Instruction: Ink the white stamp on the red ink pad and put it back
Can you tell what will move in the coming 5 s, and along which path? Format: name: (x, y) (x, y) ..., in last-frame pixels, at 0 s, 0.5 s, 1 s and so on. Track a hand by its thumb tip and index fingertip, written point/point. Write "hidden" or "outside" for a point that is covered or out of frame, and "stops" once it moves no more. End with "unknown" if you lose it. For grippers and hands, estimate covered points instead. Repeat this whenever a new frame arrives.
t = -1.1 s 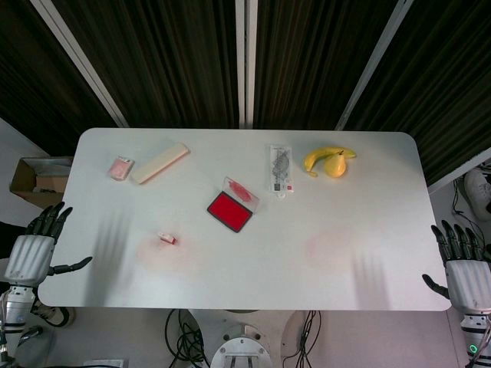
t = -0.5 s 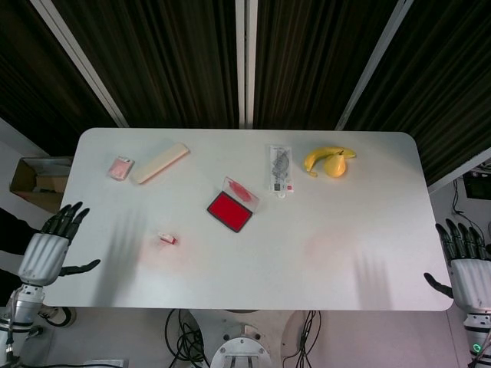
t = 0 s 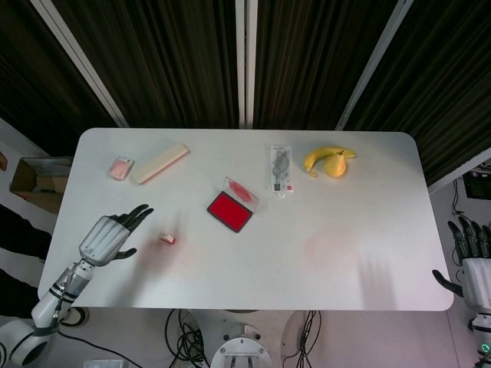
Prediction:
small white stamp with red end: (167, 238) (167, 238) (167, 238) (168, 238) (170, 236) (186, 224) (219, 207) (230, 206) (222, 208) (187, 213) (156, 233)
left robot hand: (137, 250)/(153, 209) (155, 251)/(170, 228) (162, 243)/(170, 230) (165, 240)/(170, 232) (168, 239)/(172, 230) (185, 228)/(188, 219) (219, 212)/(222, 202) (230, 211)/(233, 201) (221, 213)/(225, 203) (185, 218)/(187, 209) (154, 237)/(155, 228)
right robot hand: (433, 271)/(449, 222) (436, 271)/(451, 222) (436, 271)/(450, 222) (436, 271)/(451, 223) (438, 272)/(452, 224) (440, 272)/(455, 224) (444, 273)/(460, 225) (446, 274)/(462, 225) (444, 274)/(459, 225) (438, 272)/(452, 223) (435, 273)/(448, 224)

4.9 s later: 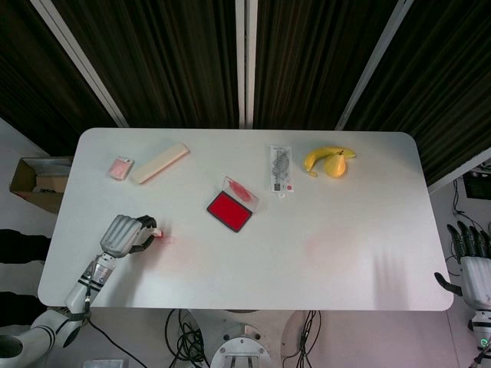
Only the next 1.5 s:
left robot hand: (153, 236)/(154, 228) (157, 238)/(159, 230) (156, 238)/(162, 229) (153, 240)/(162, 222)

